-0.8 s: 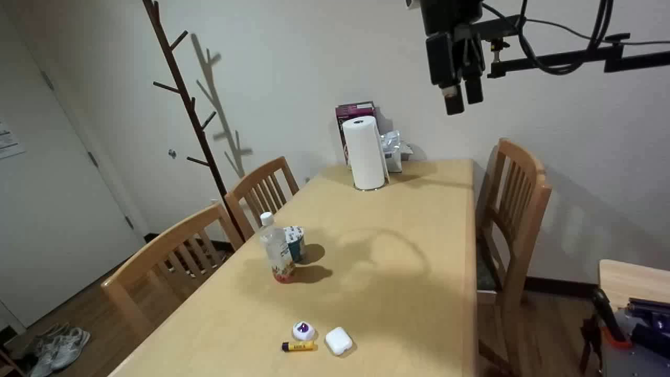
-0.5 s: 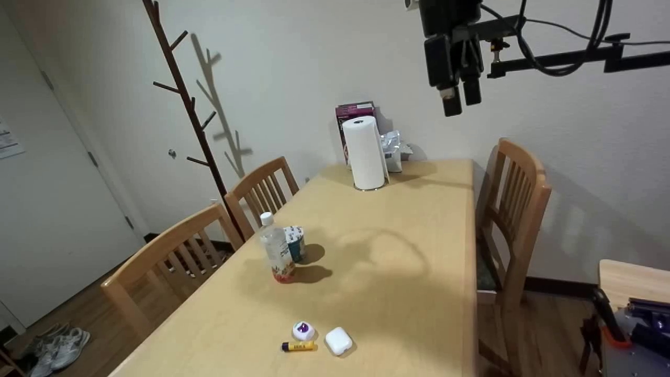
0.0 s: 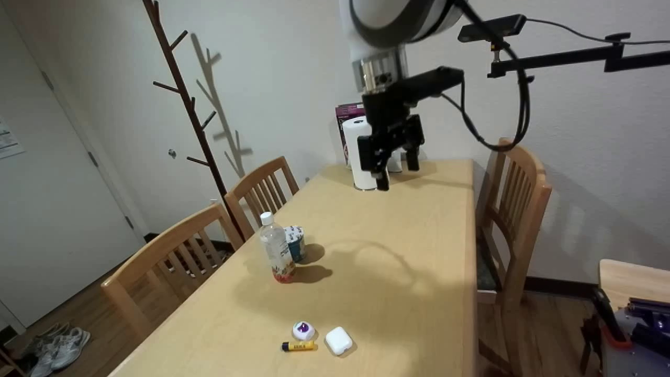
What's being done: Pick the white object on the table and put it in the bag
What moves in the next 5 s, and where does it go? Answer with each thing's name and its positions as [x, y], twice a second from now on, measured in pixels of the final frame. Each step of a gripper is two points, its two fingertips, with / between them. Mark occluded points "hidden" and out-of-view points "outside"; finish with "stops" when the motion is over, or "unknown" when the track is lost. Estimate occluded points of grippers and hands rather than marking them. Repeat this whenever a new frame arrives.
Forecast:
white earbud case: [339, 340] [339, 340] [339, 340] [339, 340] [339, 340] [339, 340] [339, 341] [337, 347] [332, 354] [314, 368] [303, 376]
gripper: [415, 170]/[386, 188] [392, 213]/[364, 233] [385, 250]/[358, 276] [371, 303]/[343, 333] [364, 307]/[334, 336] [360, 324]/[329, 354] [350, 329]/[317, 353] [344, 346]/[320, 361] [348, 350]/[331, 365] [326, 370]/outside [313, 367]/outside

